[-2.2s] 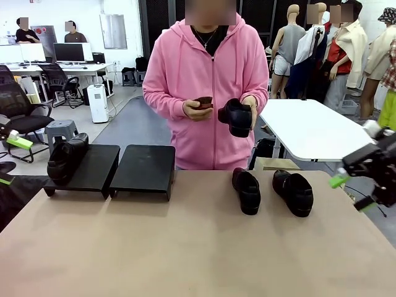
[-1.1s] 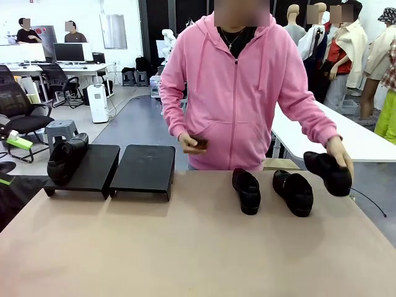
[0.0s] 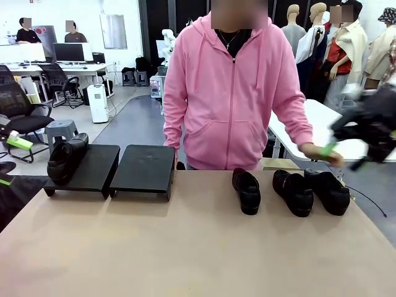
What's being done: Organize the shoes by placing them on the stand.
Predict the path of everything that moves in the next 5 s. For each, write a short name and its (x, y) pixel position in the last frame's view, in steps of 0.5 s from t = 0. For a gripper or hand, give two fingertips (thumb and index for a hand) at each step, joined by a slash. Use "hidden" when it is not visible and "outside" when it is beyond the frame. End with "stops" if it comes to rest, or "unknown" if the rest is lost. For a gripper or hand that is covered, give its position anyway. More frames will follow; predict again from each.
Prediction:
black leather shoe with buckle strap: (247, 191) (247, 191) (247, 191) (247, 191) (247, 191) (246, 191) (246, 190) (248, 187) (259, 204) (276, 235) (224, 230)
hand on the left: (176, 168)/(174, 174) (175, 170)/(172, 176) outside outside outside outside (188, 175)/(183, 182) stops
hand on the right: (326, 160)/(342, 166) (254, 170)/(259, 175) (247, 173)/(251, 179) outside outside outside (260, 171)/(264, 178) outside outside (257, 173)/(262, 179) outside
robot's right gripper: (340, 170)/(311, 155) (271, 172)/(244, 169) (271, 171)/(243, 168) (254, 183)/(230, 183) (247, 187)/(224, 186) (242, 190)/(225, 190) (236, 190)/(232, 189) (239, 185)/(238, 185) (261, 206)/(260, 206) (267, 228)/(266, 228) (225, 227)/(223, 227)

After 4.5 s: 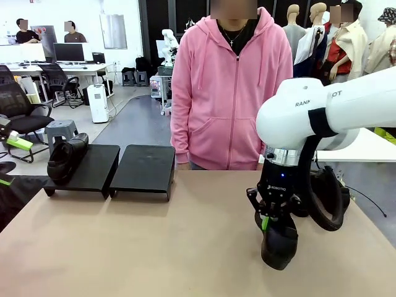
black leather shoe with buckle strap: (276, 235) (224, 230) (204, 233) (192, 237) stops
robot's left gripper: (30, 148)/(12, 178) (30, 148)/(12, 178) (30, 148)/(12, 178) (30, 148)/(12, 178) (30, 148)/(12, 178) (29, 148)/(12, 178) (29, 148)/(12, 178) (29, 148)/(12, 178) (29, 148)/(12, 178) (29, 148)/(12, 178) (41, 153)/(22, 181)
robot's right gripper: (267, 228)/(266, 228) (225, 227)/(223, 227) (181, 229)/(180, 228) (183, 235)/(179, 235) (188, 226)/(168, 225) (265, 198)/(232, 187) (344, 194)/(325, 174) (356, 194)/(336, 170) stops

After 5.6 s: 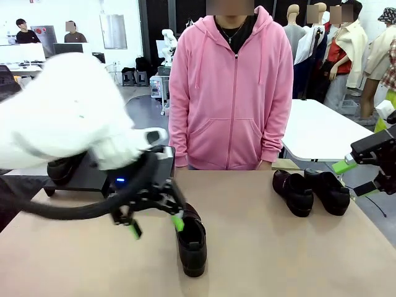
black leather shoe with buckle strap: (191, 239) (191, 239) (191, 239) (190, 239) (189, 239) (189, 239) (189, 230) (164, 199) (117, 186) (77, 176) (86, 158)
robot's left gripper: (179, 227)/(142, 235) (195, 228)/(162, 228) (190, 239)/(159, 239) (186, 238)/(162, 238) (179, 239)/(169, 239) (176, 239)/(175, 239) (178, 227)/(177, 227) (130, 185)/(129, 185) (44, 167)/(42, 167) (56, 173)/(54, 173) (71, 154)/(70, 154)

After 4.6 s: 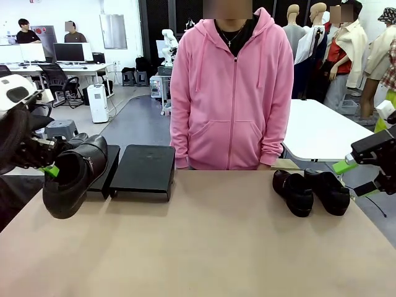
black leather shoe with buckle strap: (75, 176) (89, 153) (93, 146) (95, 150) (97, 154) (99, 158) stops
robot's left gripper: (55, 173)/(54, 173) (74, 149)/(73, 149) (80, 147)/(79, 147) (87, 155)/(86, 155) (91, 153)/(81, 155) (91, 139)/(70, 144) (64, 167)/(46, 178) (51, 181)/(33, 193) (52, 179)/(34, 190) stops
robot's right gripper: (355, 193)/(336, 170) (355, 193)/(336, 170) (355, 193)/(336, 170) (355, 193)/(336, 170) (355, 193)/(336, 170) (355, 194)/(336, 171) (355, 194)/(336, 171) (355, 193)/(336, 171) (355, 193)/(336, 171) (355, 194)/(336, 171) (318, 170)/(290, 162)

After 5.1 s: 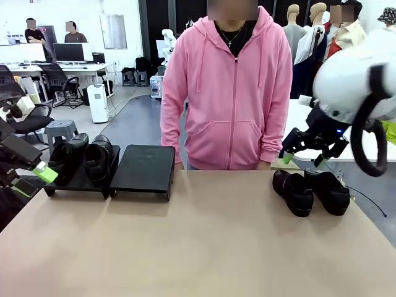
black leather shoe: (293, 193) (293, 193) (293, 193) (293, 193) (293, 193) (293, 193) (299, 191) (309, 189) (319, 186) (297, 192) (263, 202)
robot's right gripper: (316, 165)/(288, 160) (324, 158)/(296, 153) (331, 174)/(303, 169) (324, 186)/(299, 182) (320, 187)/(296, 182) (314, 192)/(299, 189) (308, 193)/(306, 193) (310, 182)/(309, 182) (337, 180)/(336, 179) (340, 189)/(338, 189) (275, 208)/(274, 208)

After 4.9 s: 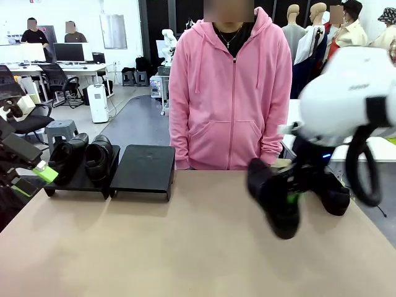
black leather shoe: (273, 198) (223, 219) (183, 237) (183, 238) stops
robot's left gripper: (53, 178)/(35, 190) (53, 178)/(35, 190) (53, 178)/(35, 190) (53, 178)/(35, 190) (53, 178)/(34, 190) (52, 178)/(34, 190) (53, 178)/(34, 190) (53, 178)/(34, 190) (53, 178)/(34, 190) (149, 235)/(116, 229) (205, 222)/(171, 213)
robot's right gripper: (296, 201)/(294, 201) (213, 229)/(211, 228) (193, 246)/(192, 246) (203, 237)/(190, 234) (290, 203)/(258, 195) outside/(385, 172) (395, 196)/(369, 170) outside/(376, 169) stops

